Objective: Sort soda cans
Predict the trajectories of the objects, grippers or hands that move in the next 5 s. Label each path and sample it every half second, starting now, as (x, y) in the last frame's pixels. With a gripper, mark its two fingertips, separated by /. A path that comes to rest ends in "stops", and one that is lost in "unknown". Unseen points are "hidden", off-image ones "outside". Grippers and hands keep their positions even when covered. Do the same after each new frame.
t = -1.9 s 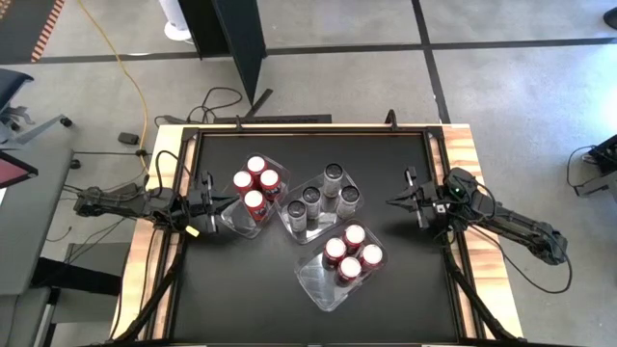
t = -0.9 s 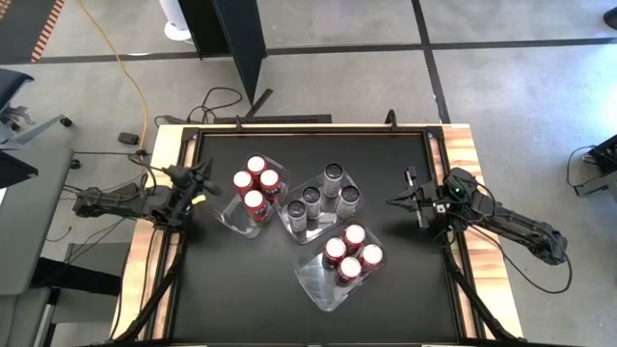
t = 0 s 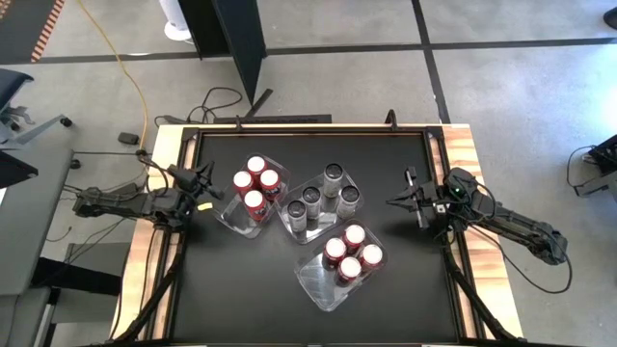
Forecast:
left gripper: (224, 196)/(222, 199) (226, 176)/(227, 178) (236, 195)/(236, 197) (240, 200)/(240, 201) stops

